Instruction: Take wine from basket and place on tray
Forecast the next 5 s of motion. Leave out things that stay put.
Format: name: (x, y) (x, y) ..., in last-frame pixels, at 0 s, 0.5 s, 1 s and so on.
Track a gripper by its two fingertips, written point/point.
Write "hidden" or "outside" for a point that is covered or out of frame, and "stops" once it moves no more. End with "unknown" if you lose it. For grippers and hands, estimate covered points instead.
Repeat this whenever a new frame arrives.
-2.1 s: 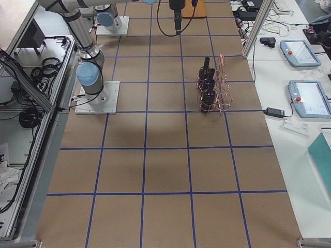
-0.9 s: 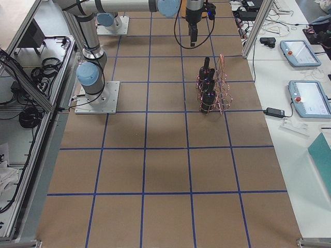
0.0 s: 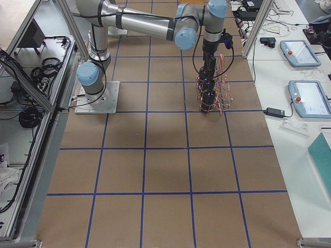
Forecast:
dark wine bottle: (209, 87) (209, 87) (209, 86) (209, 83) (203, 77) (193, 70) (185, 63) (180, 55) (179, 47) (179, 39) (178, 34)
right gripper: (208, 66)/(208, 62) (210, 70)/(210, 67) (212, 71)/(212, 69) (212, 67)/(212, 65) (206, 61)/(206, 59) (196, 54)/(196, 52) (188, 47)/(188, 44) (183, 39)/(183, 37) (181, 32)/(181, 30) (179, 24)/(180, 23) (177, 19)/(178, 18)

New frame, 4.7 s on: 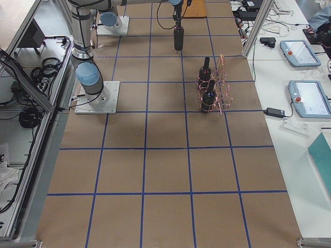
dark wine bottle: (178, 36) (177, 32) (176, 28) stops
right gripper: (178, 22)/(179, 20) (177, 18)/(178, 16) (175, 14)/(176, 12) (174, 12)/(176, 11) (174, 13)/(175, 12) (173, 12)/(175, 11) (172, 12)/(174, 10) (173, 17)/(174, 15) (174, 25)/(175, 23) (176, 30)/(177, 27) (180, 32)/(180, 29)

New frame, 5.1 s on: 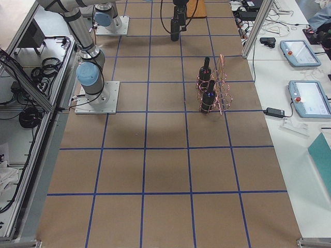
dark wine bottle: (175, 28) (176, 27) (177, 25) (180, 21) (185, 14) (190, 6) (194, 1) stops

